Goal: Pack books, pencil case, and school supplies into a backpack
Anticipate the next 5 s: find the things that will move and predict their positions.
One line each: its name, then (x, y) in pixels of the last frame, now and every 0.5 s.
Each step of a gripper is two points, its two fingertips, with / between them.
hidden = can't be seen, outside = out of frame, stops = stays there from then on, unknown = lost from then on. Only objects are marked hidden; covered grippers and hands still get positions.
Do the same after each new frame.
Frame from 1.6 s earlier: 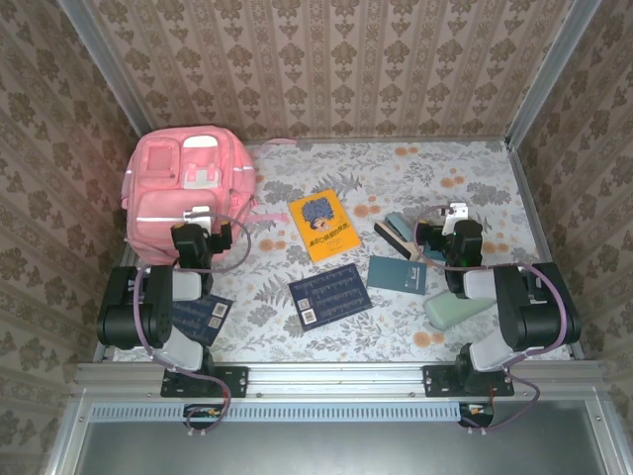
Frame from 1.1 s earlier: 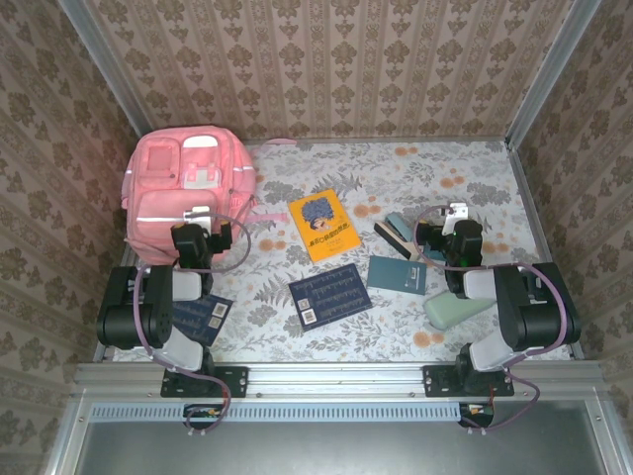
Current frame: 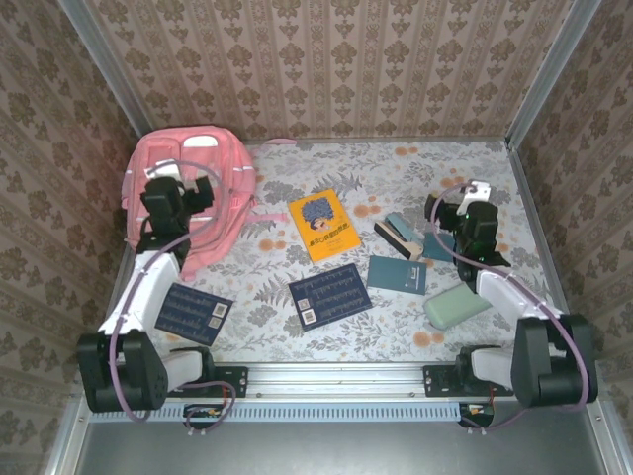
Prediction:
pink backpack: (189, 196) (189, 196) (189, 196) (189, 196) (189, 196) (190, 196) (190, 196) (189, 197) (193, 195) (224, 196) (271, 202)
robot's left gripper: (160, 187)/(197, 176) (187, 201)/(212, 195) (215, 181)/(237, 180) (215, 169)/(236, 169) (230, 169)/(230, 169) (260, 139)/(260, 139) (228, 154)/(240, 156) (227, 164)/(240, 166) (229, 162)/(229, 162) (275, 145)/(275, 145) (320, 190)/(320, 190)
robot's right gripper: (438, 193)/(474, 198) (421, 184)/(453, 195) (382, 202)/(416, 204) (377, 211)/(412, 212) (375, 214)/(410, 215) (371, 214)/(406, 215) (369, 216)/(403, 217) (369, 219)/(403, 221) (365, 217)/(399, 218) (361, 215)/(395, 217) (353, 218)/(385, 220)

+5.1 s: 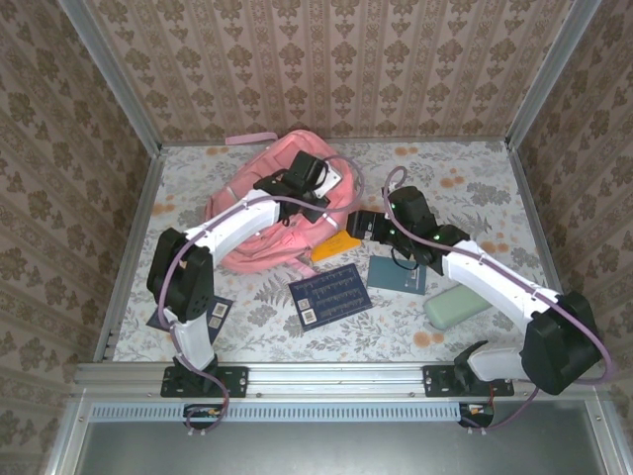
pink backpack: (281, 203) (278, 201) (275, 200) (270, 199) stops
robot's left gripper: (318, 196)/(321, 198) (278, 211)/(298, 216) (267, 246)/(285, 248) (278, 253)/(291, 255) (279, 257)/(291, 258) (280, 257)/(293, 258) (282, 250)/(296, 252) (282, 245)/(282, 245) (276, 249)/(277, 249) (286, 251)/(291, 250) (289, 245)/(297, 245)
robot's right gripper: (351, 220)/(382, 223) (335, 230)/(353, 238) (321, 233)/(328, 238) (319, 228)/(320, 229) (316, 217)/(316, 218) (314, 218)/(314, 218) stops

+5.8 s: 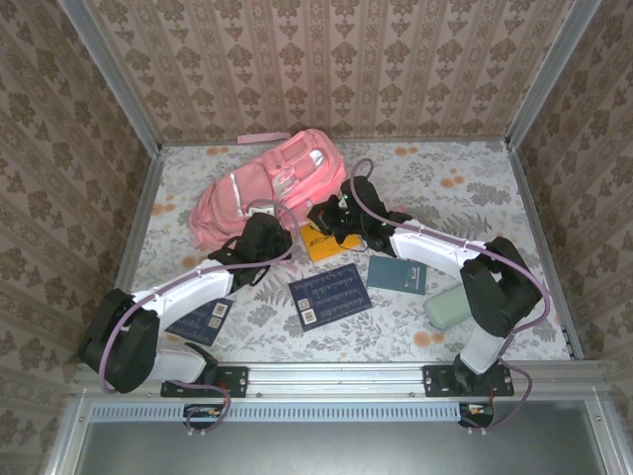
pink backpack: (268, 192) (270, 190) (272, 190) (274, 190) (275, 190) (276, 189) (279, 188) (281, 187) stops
robot's left gripper: (280, 234)/(287, 233) (272, 229)/(272, 229) (254, 235)/(254, 235) (272, 242)/(280, 241) (274, 236)/(285, 235) (274, 232)/(274, 232) (244, 232)/(244, 232) (270, 240)/(279, 239) (282, 236)/(291, 236) (281, 226)/(291, 227) (279, 222)/(292, 223)
robot's right gripper: (306, 215)/(307, 216) (306, 213)/(307, 214) (309, 213)/(309, 214) (311, 214)/(311, 215) (311, 214)/(311, 215) (311, 213)/(312, 214) (328, 209)/(329, 210) (328, 208)/(328, 209) (320, 198)/(321, 199) stops

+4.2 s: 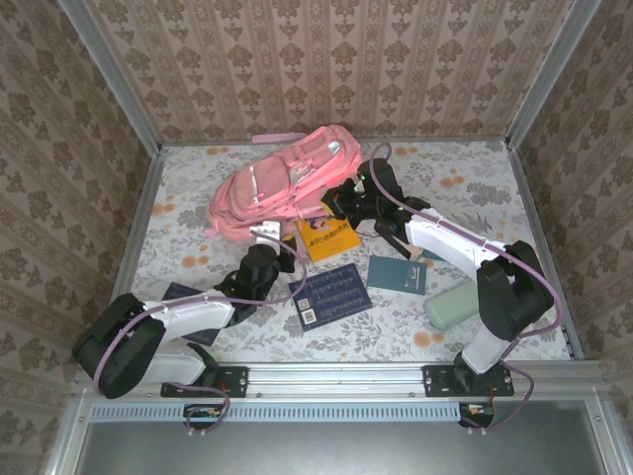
pink backpack: (285, 185) (284, 185) (283, 185) (285, 185) (289, 184) (294, 186) (299, 189) (304, 192) (308, 194) (314, 193) (328, 186)
robot's left gripper: (282, 232)/(292, 233) (281, 224)/(292, 225) (281, 221)/(287, 222) (281, 222)/(281, 223) (263, 230)/(263, 230) (246, 238)/(246, 238) (299, 254)/(299, 255) (330, 260)/(330, 260) (331, 263)/(331, 263) (305, 257)/(305, 257) (281, 241)/(281, 241)
robot's right gripper: (320, 199)/(321, 200) (318, 201)/(319, 202) (317, 202)/(317, 203) (316, 202)/(316, 203) (323, 206)/(323, 207) (341, 205)/(341, 206) (364, 167)/(377, 180) (350, 215)/(362, 225) (334, 237)/(336, 238) (354, 227)/(355, 228) (376, 202)/(377, 203)

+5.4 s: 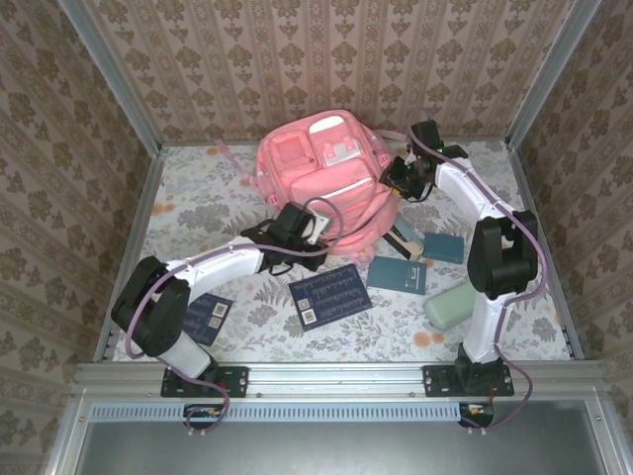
navy blue book: (330, 297) (330, 297) (330, 297) (330, 297) (330, 297) (330, 297) (330, 297) (330, 297) (329, 297) (326, 297) (317, 293)
robot's left gripper: (329, 252)/(329, 252) (359, 260)/(359, 260) (358, 261)/(358, 261) (319, 256)/(320, 256) (285, 237)/(285, 237) (285, 228)/(299, 228) (304, 219)/(320, 221) (284, 253)/(301, 251) (304, 271)/(315, 271) (294, 294)/(305, 294) (284, 301)/(298, 300)
robot's right gripper: (384, 181)/(393, 187) (377, 221)/(391, 231) (363, 242)/(365, 244) (370, 235)/(371, 236) (373, 235)/(373, 236) (368, 229)/(382, 240) (373, 235)/(395, 245) (344, 283)/(365, 281) (345, 315)/(365, 314) (330, 301)/(350, 300) (316, 285)/(335, 284)

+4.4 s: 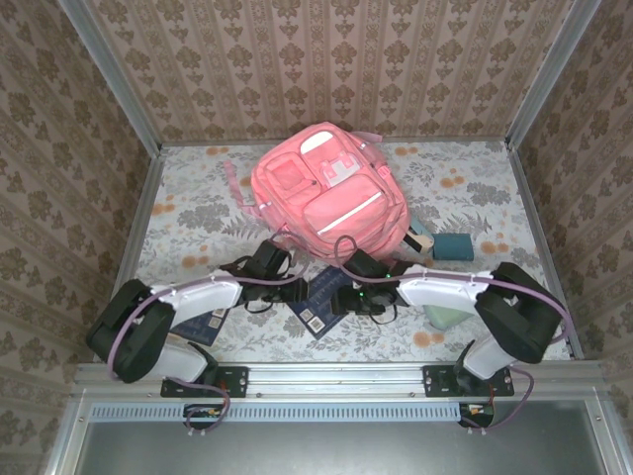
pink backpack: (329, 193) (329, 193) (329, 193) (330, 193) (327, 190) (326, 189) (326, 191) (326, 191) (326, 190) (316, 194) (305, 198)
navy blue book: (327, 298) (318, 294) (310, 290) (309, 290) (305, 289) (314, 275) (395, 232) (422, 247) (418, 249) (394, 228) (365, 201)
robot's left gripper: (297, 290)/(308, 290) (288, 305)/(301, 304) (286, 294)/(296, 292) (287, 294)/(294, 293) (285, 296)/(292, 294) (266, 266)/(282, 262) (312, 227)/(327, 230) (343, 217)/(357, 228) (352, 221)/(352, 222) (322, 179)/(322, 179) (315, 173)/(315, 173)
robot's right gripper: (335, 306)/(356, 306) (314, 284)/(334, 283) (320, 288)/(337, 289) (320, 285)/(331, 288) (308, 287)/(310, 288) (319, 276)/(321, 277) (396, 237)/(399, 238) (423, 251)/(426, 253) (421, 255)/(423, 257) (402, 238)/(404, 240) (369, 205)/(370, 207)

